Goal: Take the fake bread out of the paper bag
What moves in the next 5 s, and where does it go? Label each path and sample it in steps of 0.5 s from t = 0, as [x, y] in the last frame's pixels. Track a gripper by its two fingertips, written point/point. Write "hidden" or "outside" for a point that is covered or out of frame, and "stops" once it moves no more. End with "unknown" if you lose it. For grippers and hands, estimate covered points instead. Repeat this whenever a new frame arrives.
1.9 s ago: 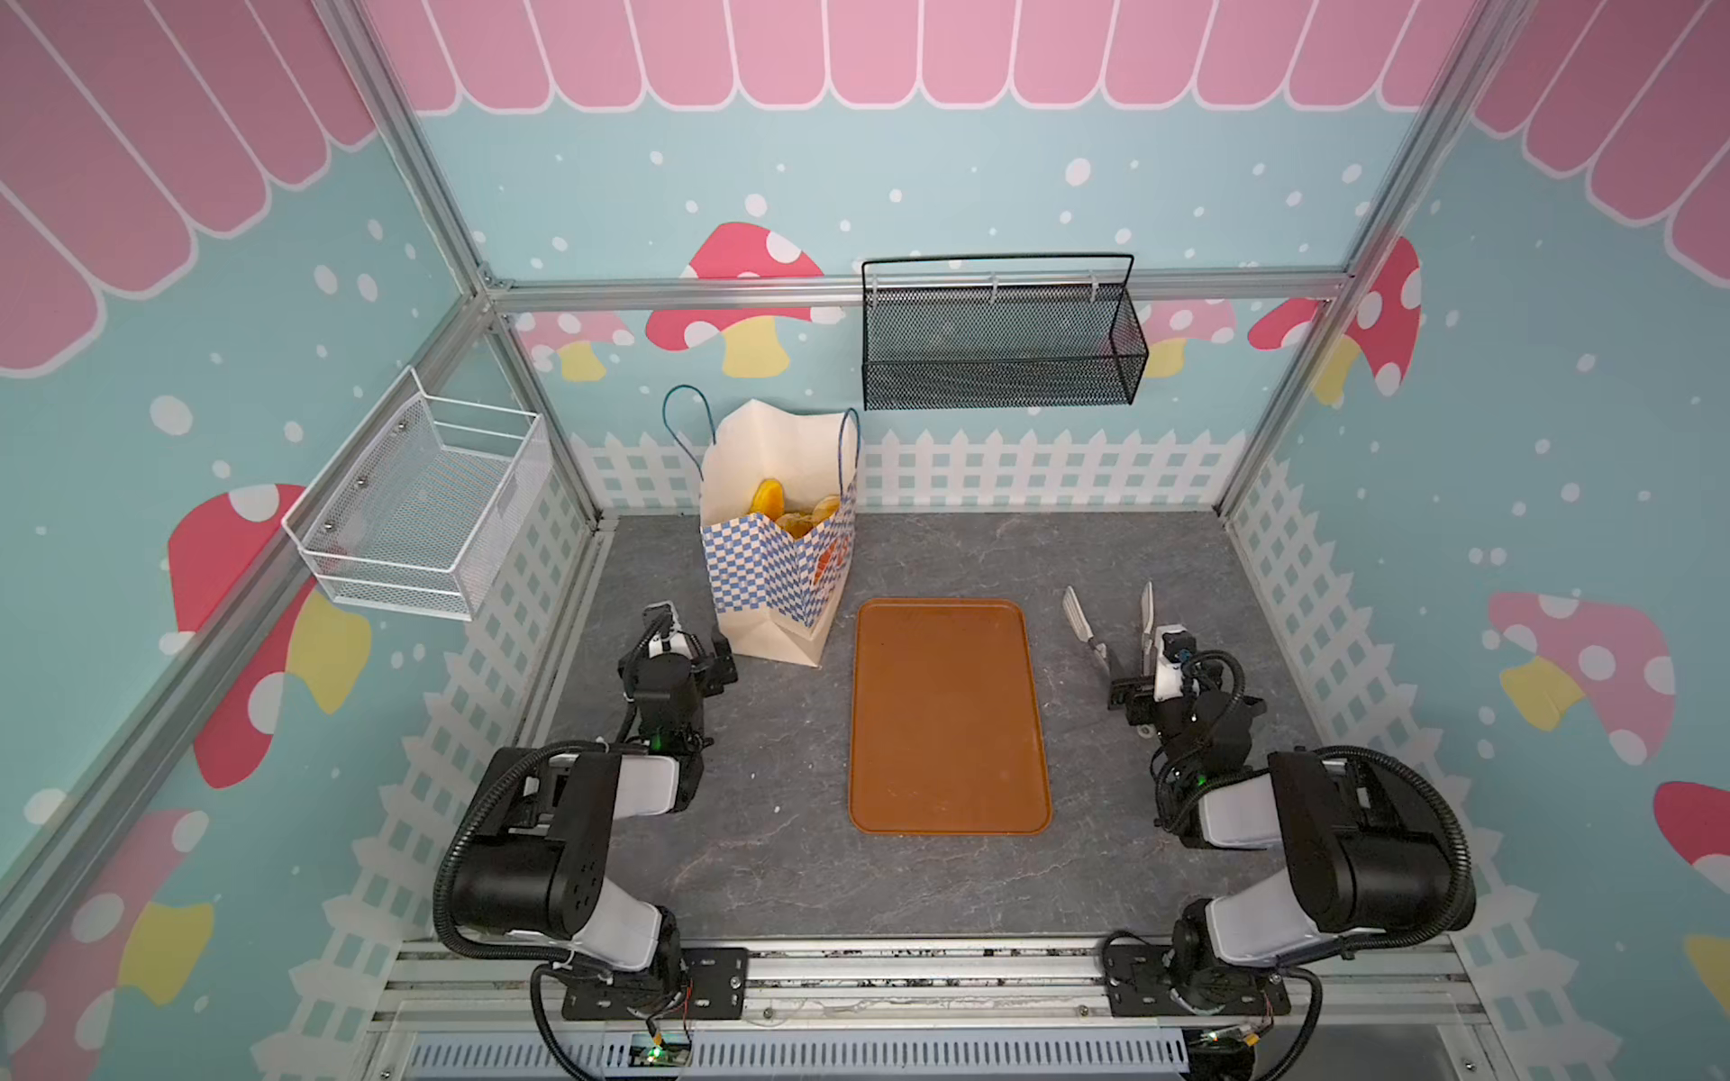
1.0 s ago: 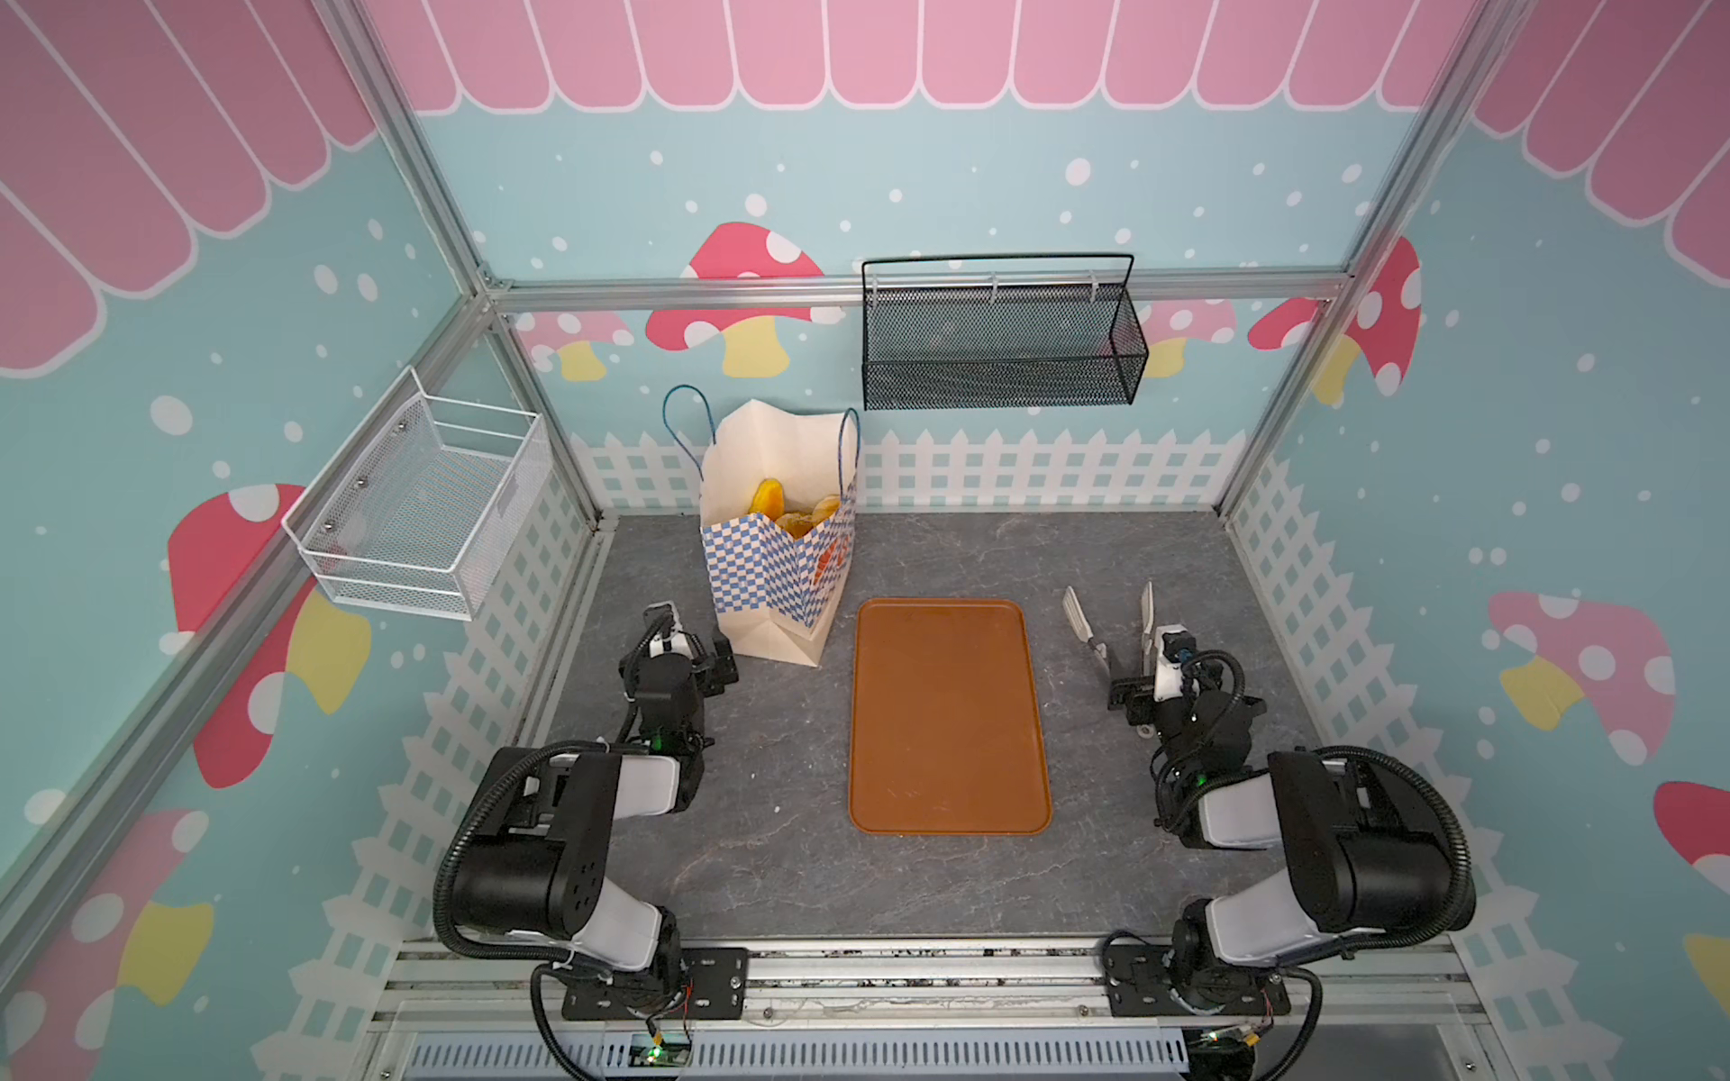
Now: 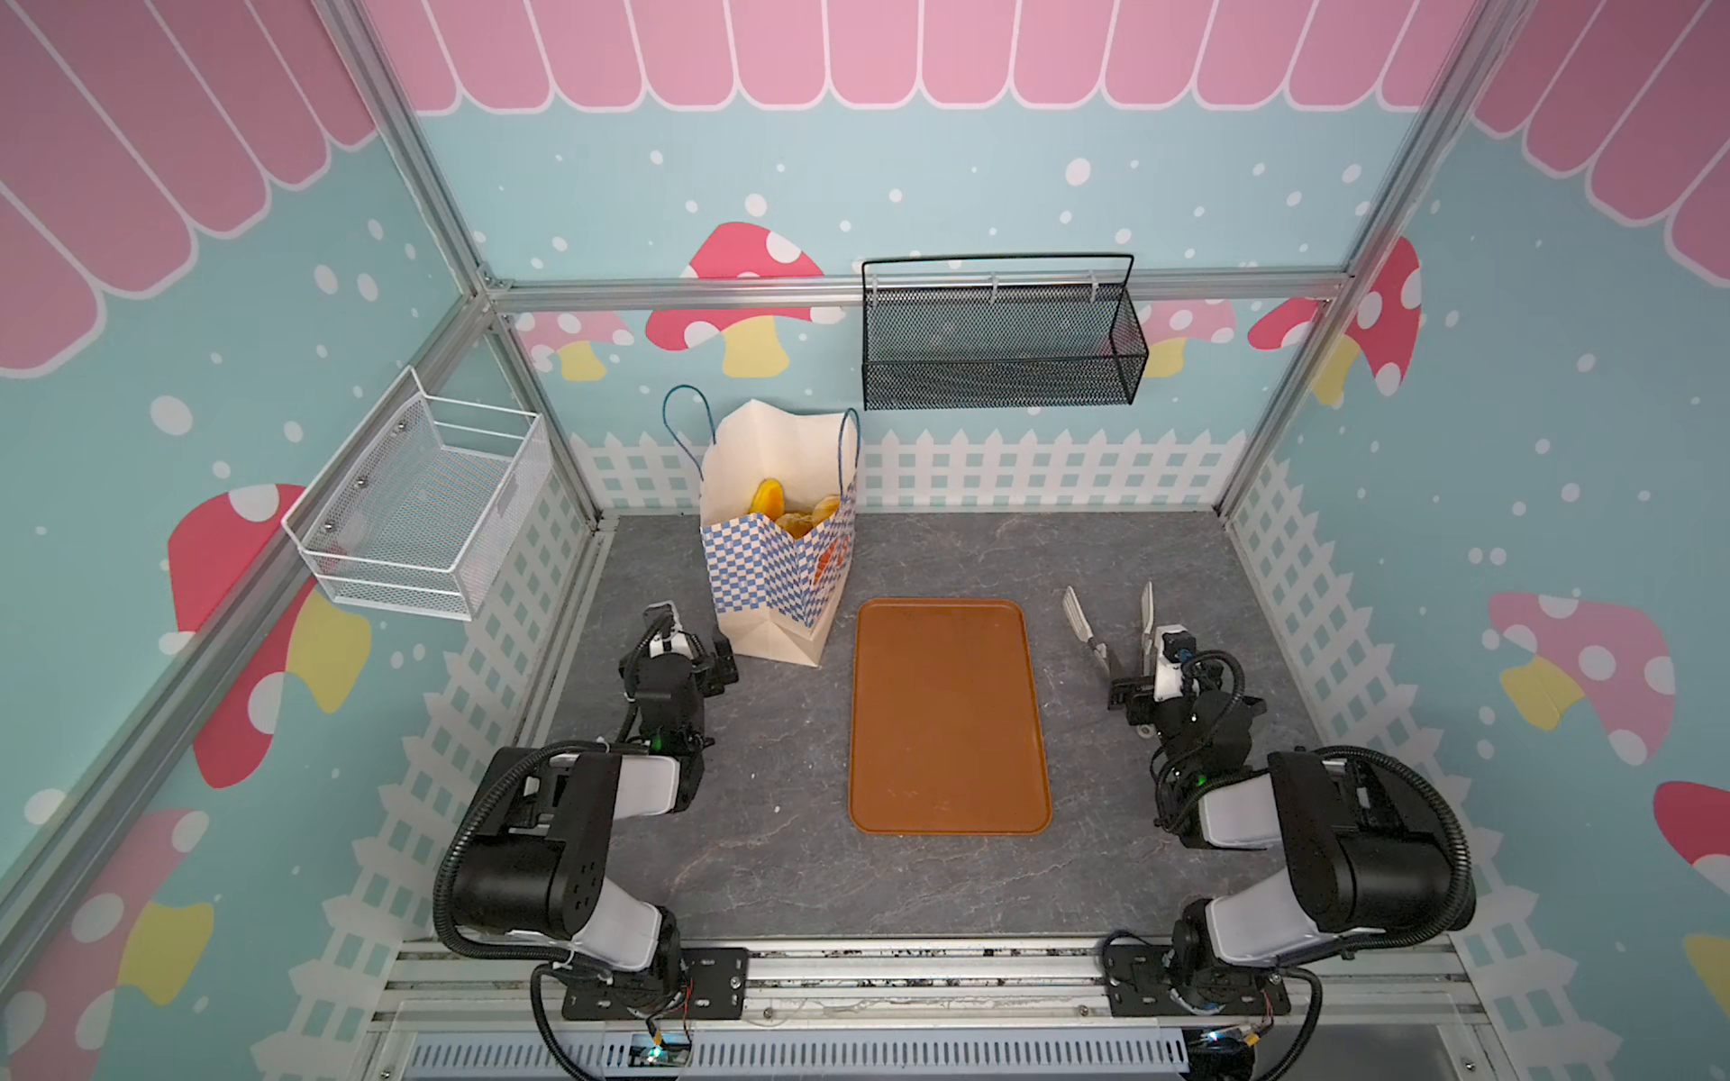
checkered paper bag: [778, 535] [778, 535] [778, 535] [778, 535] [778, 535] [778, 535] [778, 535] [732, 539] [727, 560] [756, 577] [787, 590]
long ridged bread roll: [825, 516] [825, 516] [825, 516] [825, 516] [825, 516] [825, 516] [825, 516] [776, 543] [760, 555] [781, 569] [798, 591]
yellow oval bread: [768, 503] [768, 503] [768, 503] [768, 503] [768, 503] [768, 503] [768, 503] [711, 503] hidden [754, 568] hidden
striped croissant: [797, 524] [797, 524] [797, 524] [797, 524] [797, 524] [797, 524] [797, 524] [741, 532] hidden hidden hidden
robot's left gripper: [650, 642]/[716, 629] [648, 644]/[714, 630] [615, 627]/[686, 606] [577, 484]/[655, 468] [652, 458]/[710, 447] [685, 474]/[726, 465] [699, 477]/[700, 477] [652, 464]/[653, 464] [707, 493]/[708, 494] [737, 522]/[738, 522] [769, 559]/[770, 559]
robot's right gripper: [1112, 655]/[1181, 643] [1112, 655]/[1180, 642] [1121, 620]/[1191, 609] [1114, 557]/[1167, 548] [1006, 567]/[1050, 549] [1002, 564]/[1045, 545] [1006, 568]/[1049, 548] [1018, 573]/[1065, 553] [1015, 605]/[1052, 591] [1015, 630]/[1049, 617] [1021, 651]/[1054, 640]

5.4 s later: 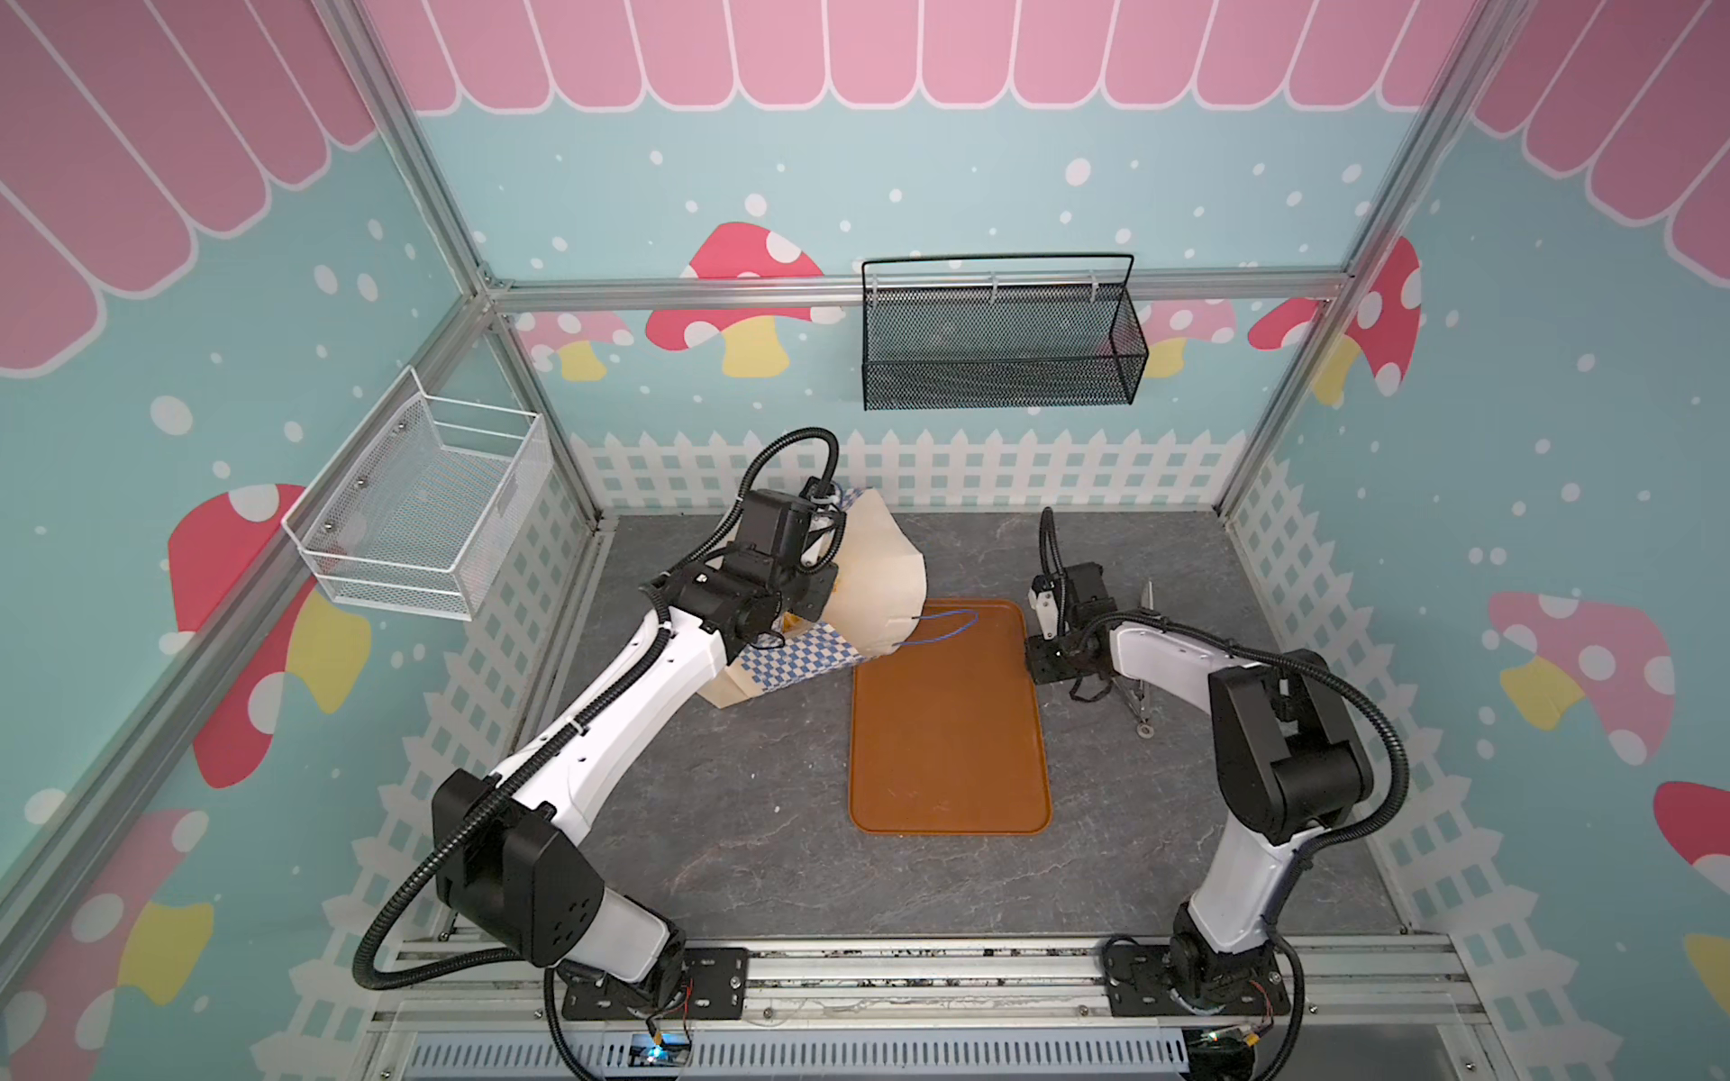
brown tray: [949, 713] [969, 695] [984, 668] stops
metal tongs with white tips: [1124, 654] [1124, 654] [1124, 654] [1124, 654] [1124, 654] [1124, 654] [1124, 654] [1138, 644] [1144, 629] [1066, 615] [992, 659]
long ridged bread roll: [805, 608] [815, 604] [822, 605] [825, 610] [829, 618] stops
striped croissant: [784, 624] [786, 628] [787, 632] [783, 637] [778, 643] [776, 648] stops
robot's right gripper: [1028, 666]/[1052, 659] [1032, 635]/[1034, 634] [1060, 611]/[1062, 611] [1060, 579]/[1101, 572] [1101, 666]/[1162, 656] [1107, 671]/[1168, 664] [1099, 667]/[1149, 661] [1111, 674]/[1139, 670] [1132, 637]/[1155, 633] [1044, 626]/[1063, 615] [1006, 681]/[1021, 661]

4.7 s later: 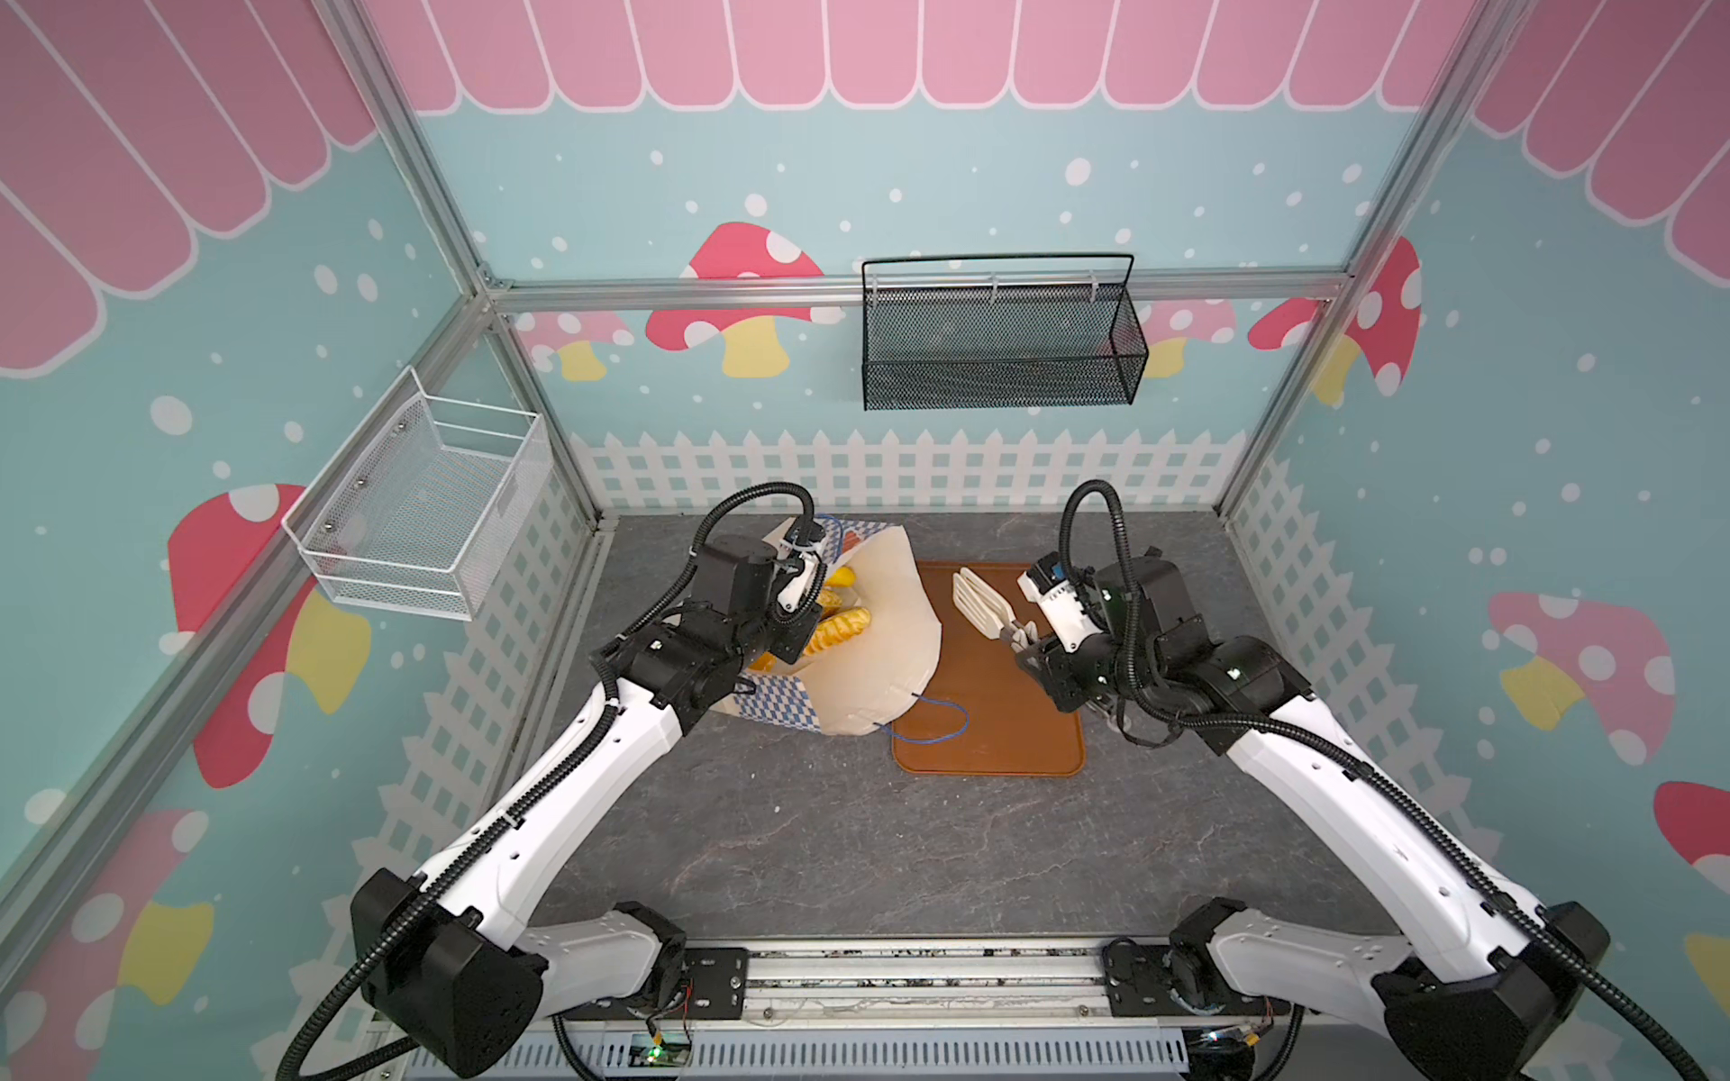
metal tongs with white tips: [1030, 640] [960, 676] [900, 668] [887, 665] [886, 670] [880, 670] [862, 668] [858, 668] [870, 668] [899, 667] [930, 665]
robot's right gripper: [1019, 658]/[1037, 643] [964, 694]/[975, 670] [935, 679]/[937, 651] [924, 661]/[923, 630] [931, 663]/[928, 632] [932, 667]/[927, 632] [918, 665]/[912, 630] [916, 663]/[913, 643] [924, 657]/[921, 644] [940, 656]/[938, 642] [966, 656]/[966, 640]

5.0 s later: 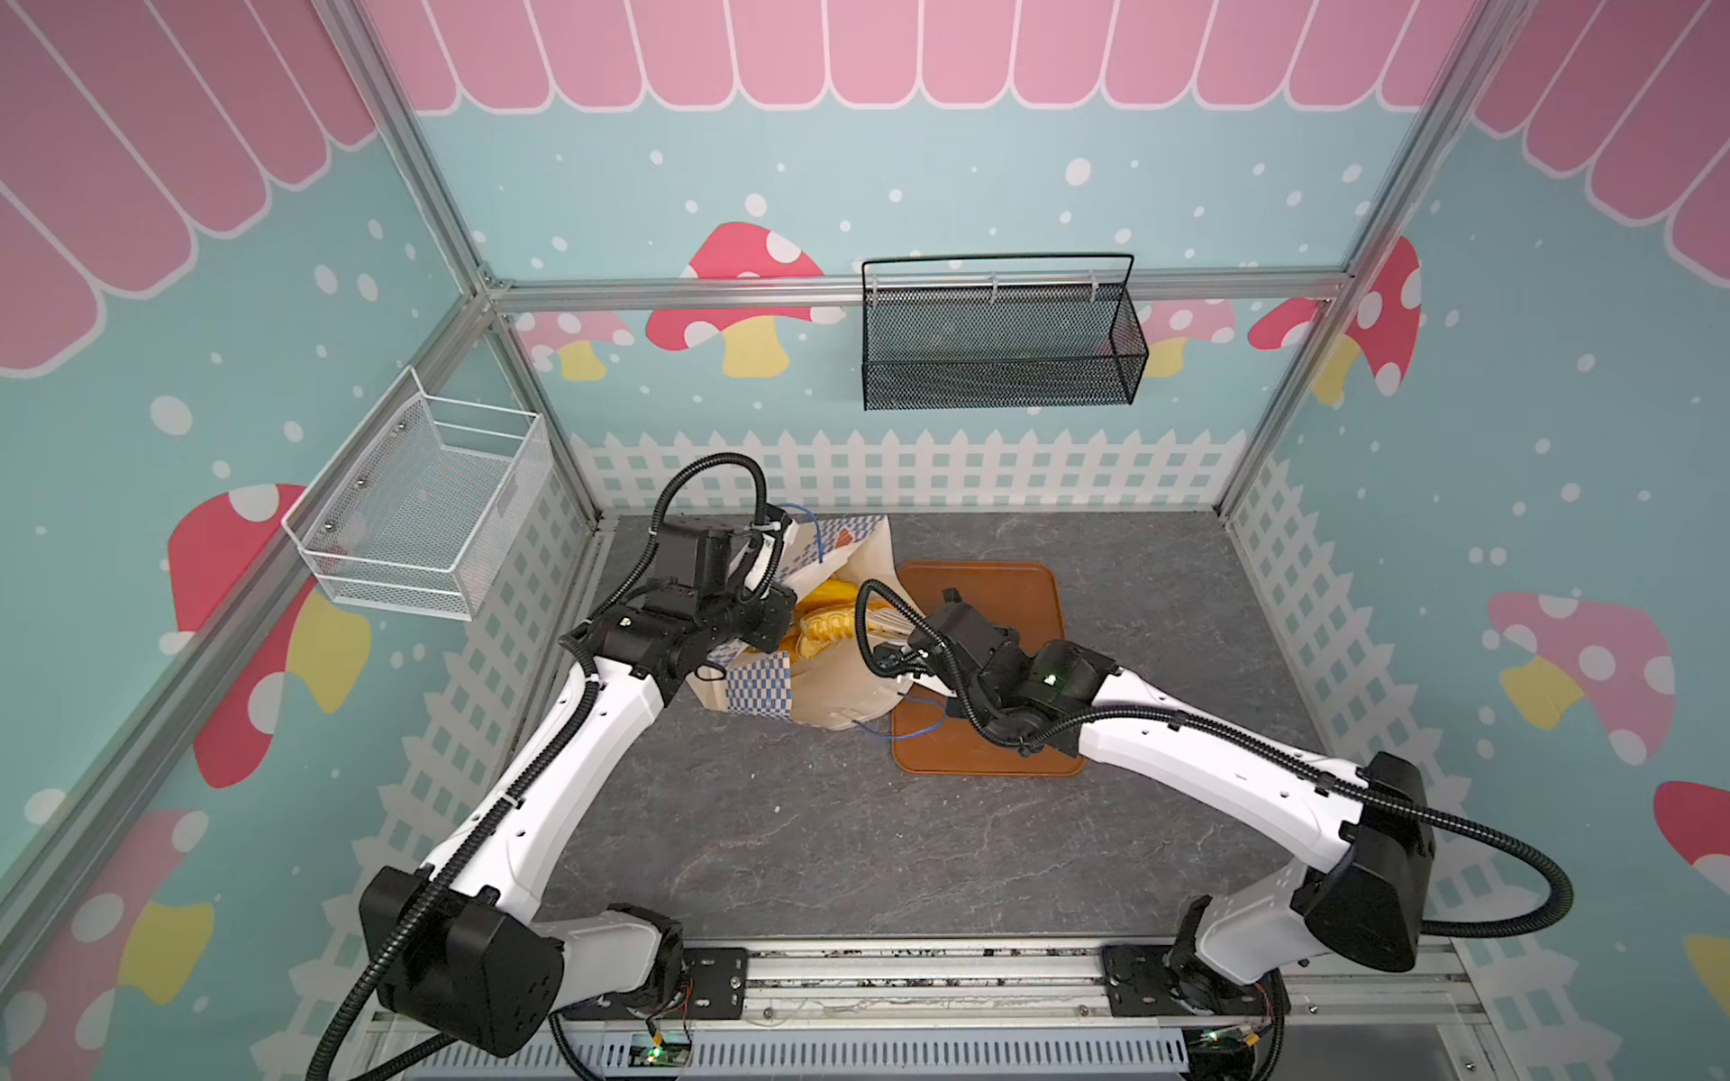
metal tongs with white tips: [930, 665] [960, 658] [993, 636] [1029, 624] [1027, 651] [1005, 658] [987, 664] [980, 660] [974, 653] stops
long ridged bread roll: [833, 624] [855, 601] [881, 564] [925, 534] [943, 554] [934, 568] [928, 583] stops
robot's right gripper: [966, 656]/[966, 640] [986, 661]/[990, 645] [1003, 647]/[1010, 632] [1028, 634]/[1038, 621] [1021, 658]/[1032, 649] [995, 664]/[1005, 658] [980, 673]/[990, 670] [965, 659]/[974, 657] [958, 657]/[966, 657] [956, 651]/[970, 650] [959, 647]/[979, 646]

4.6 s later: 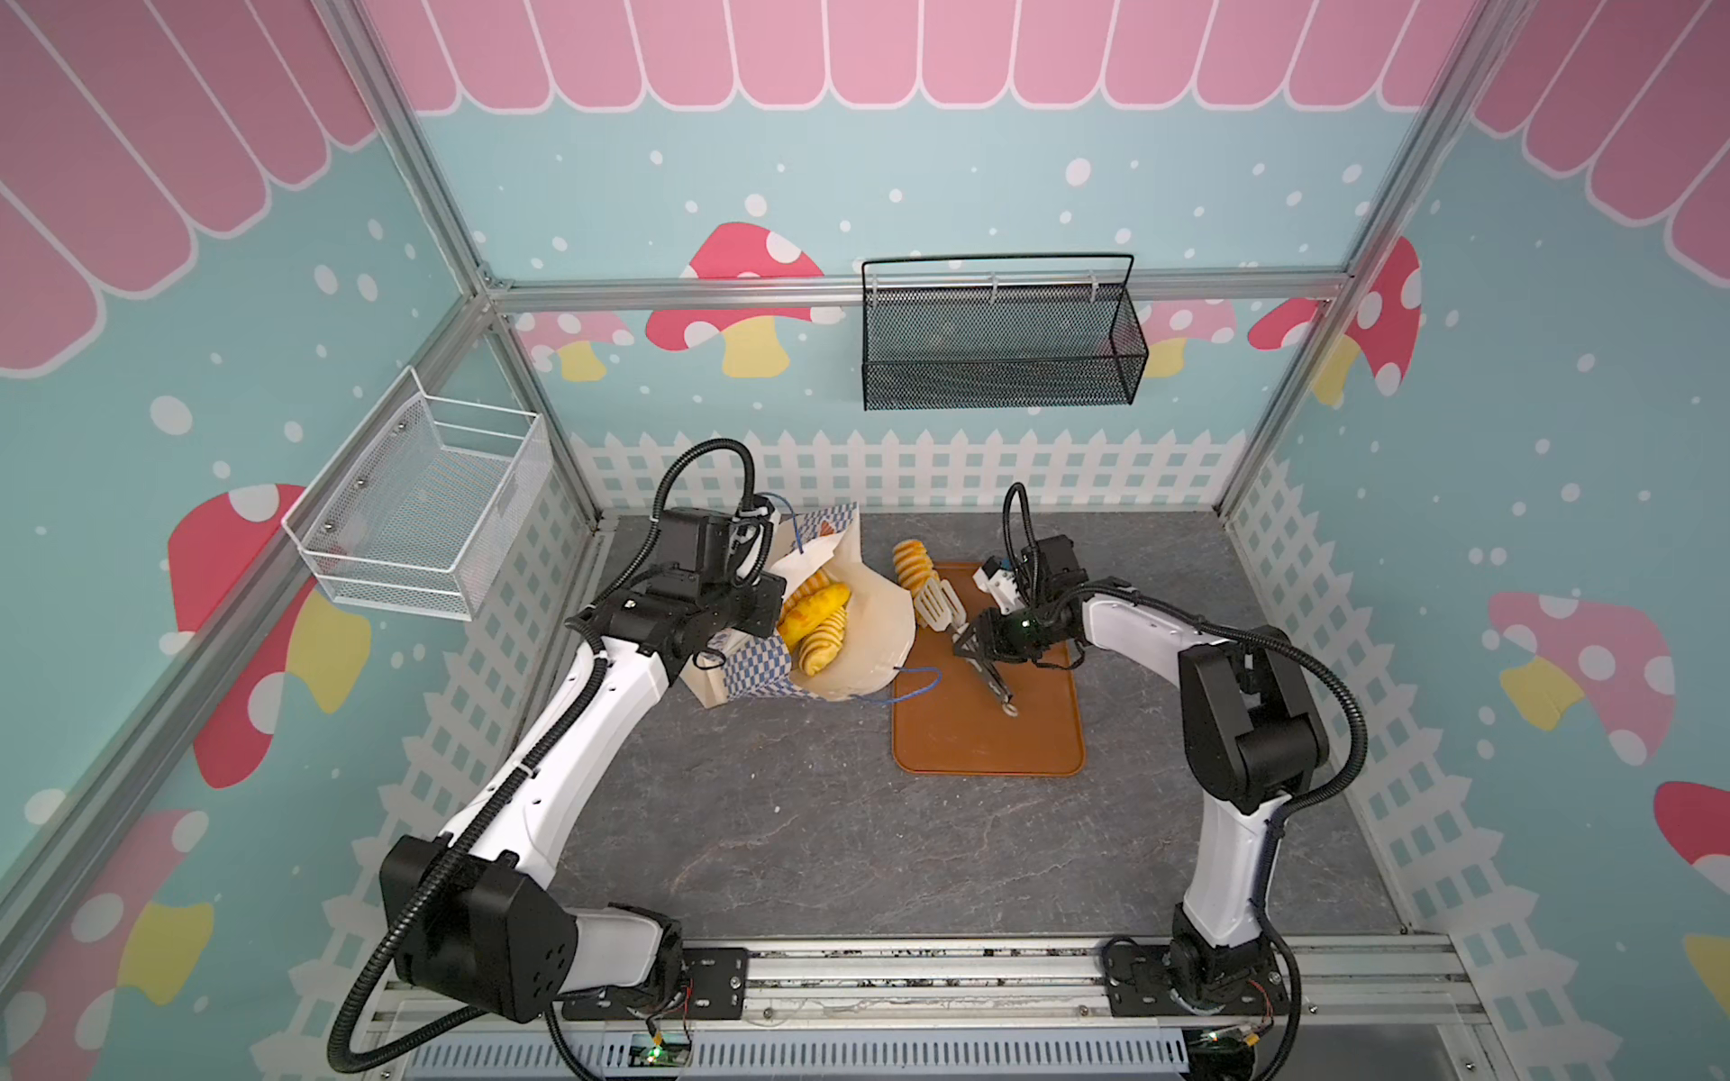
checkered paper bag: [800, 611] [802, 611] [803, 611] [803, 611] [803, 611] [810, 619] [815, 632] [814, 640] stops
metal tongs with white tips: [968, 646] [973, 641] [979, 632] [989, 617] [1003, 605] [1007, 596] [977, 629] [933, 686] [900, 684] [876, 678] [863, 676]
yellow oval bread: [814, 608] [814, 610] [814, 611] [814, 611] [814, 611] [819, 618] [825, 627] [825, 632] stops
striped croissant: [819, 646] [819, 648] [819, 649] [819, 649] [819, 649] [823, 655] [827, 665] [827, 670] stops
golden scored bread: [797, 600] [797, 600] [797, 600] [797, 600] [797, 600] [791, 618] [780, 645] [773, 662] stops
robot's left gripper: [771, 585]/[772, 586] [769, 586]/[770, 587] [769, 586]/[770, 587] [769, 586]/[770, 587] [768, 587]/[769, 587] [779, 586]/[780, 587] [788, 587]/[789, 587] [789, 598]/[790, 599] [793, 608]/[795, 609] [799, 614]/[800, 614] [804, 618]/[805, 619]
robot's right gripper: [956, 651]/[972, 650] [960, 648]/[981, 647] [963, 640]/[987, 637] [970, 631]/[995, 627] [981, 621]/[1008, 616] [1004, 603]/[1031, 588] [956, 684]/[973, 649] [948, 702]/[957, 662] [942, 686]/[944, 648] [933, 673]/[931, 636] [922, 665]/[917, 630]

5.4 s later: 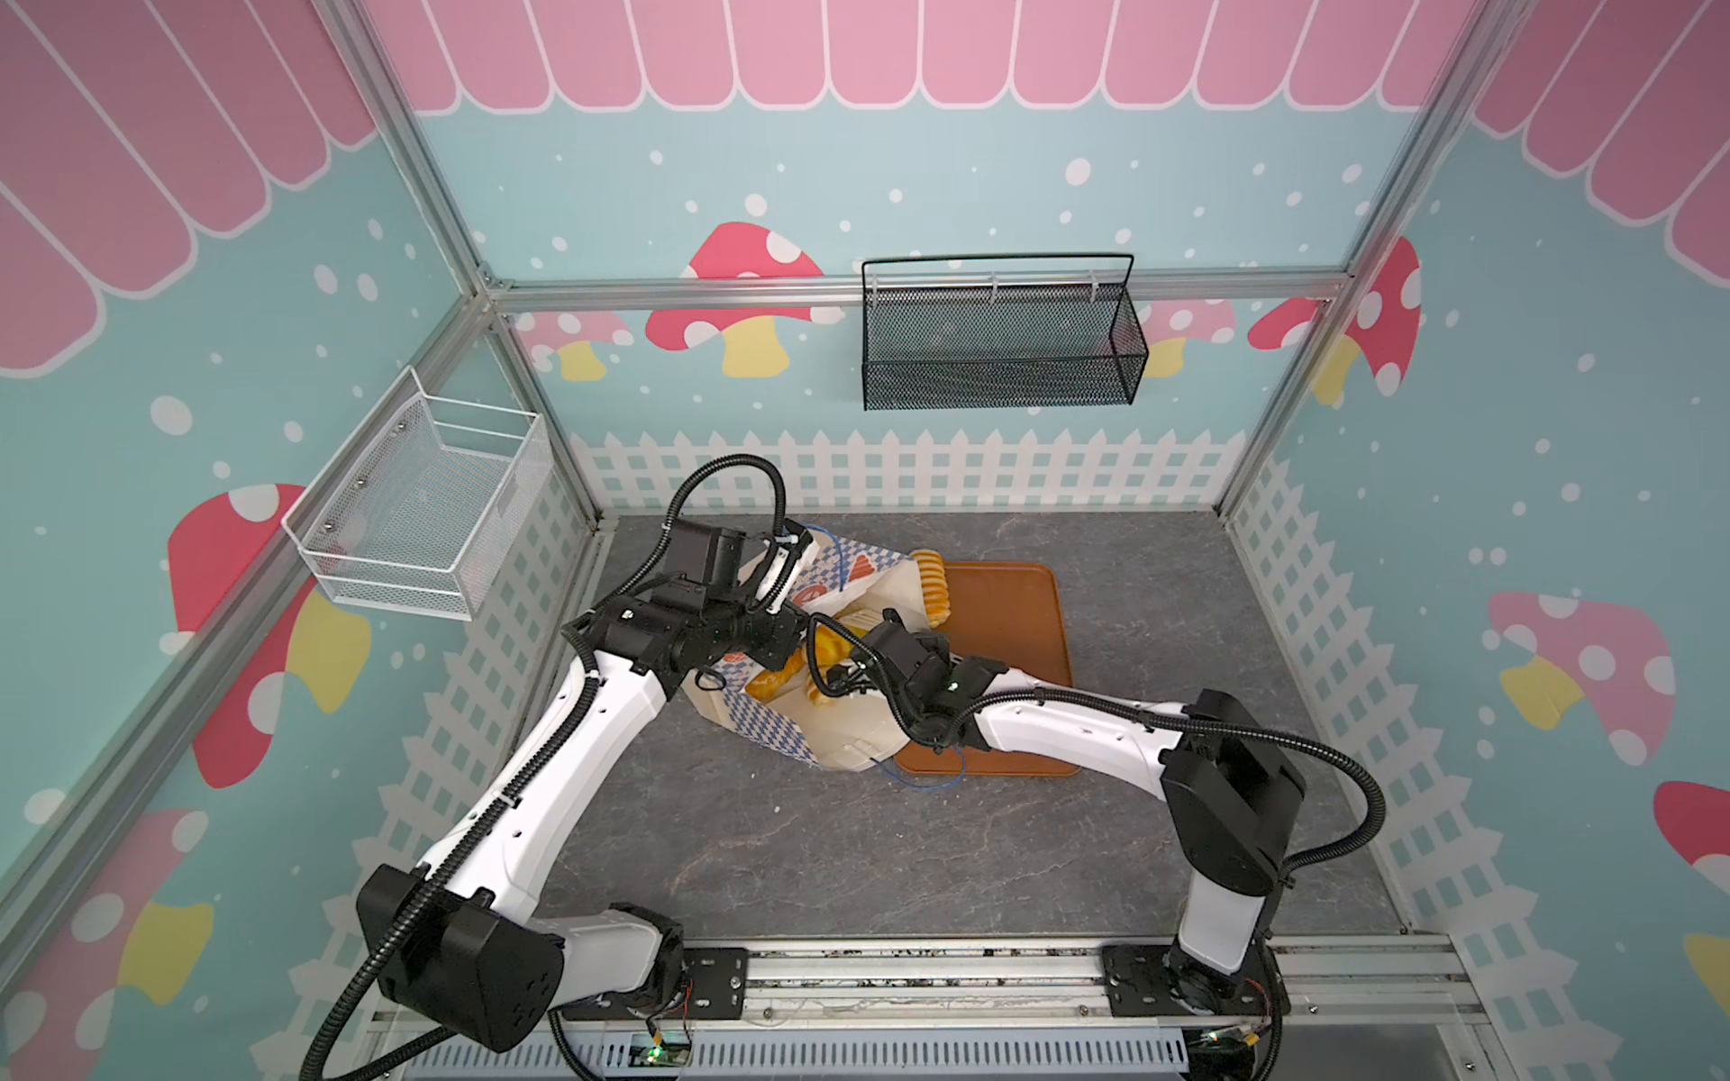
checkered paper bag: [805, 651] [805, 651] [801, 643] [796, 635] [791, 628] [788, 622] [784, 616] stops
metal tongs with white tips: [854, 678] [854, 678] [854, 671] [887, 665] [926, 657] [961, 643] [996, 630] [1022, 617] [1008, 607] stops
yellow oval bread: [825, 646] [825, 646] [823, 635] [834, 618] [851, 597] [892, 579] [933, 562] [965, 551] [967, 563] stops
striped croissant: [819, 684] [819, 684] [815, 675] [815, 667] [815, 658] [811, 649] [806, 640] stops
golden scored bread: [776, 676] [776, 676] [775, 669] [772, 658] [771, 646] [771, 630] [772, 615] stops
robot's left gripper: [804, 619]/[805, 620] [803, 619]/[804, 620] [803, 619]/[804, 619] [785, 606]/[786, 607] [777, 600]/[778, 600] [770, 592]/[771, 593] [743, 586]/[744, 586] stops
robot's right gripper: [921, 670]/[915, 635] [917, 669]/[911, 634] [909, 654]/[907, 639] [927, 643]/[925, 629] [954, 636]/[955, 621] [976, 624]/[980, 608] [1031, 595]/[1040, 580] [1046, 625]/[1055, 613] [1019, 626]/[1030, 617] stops

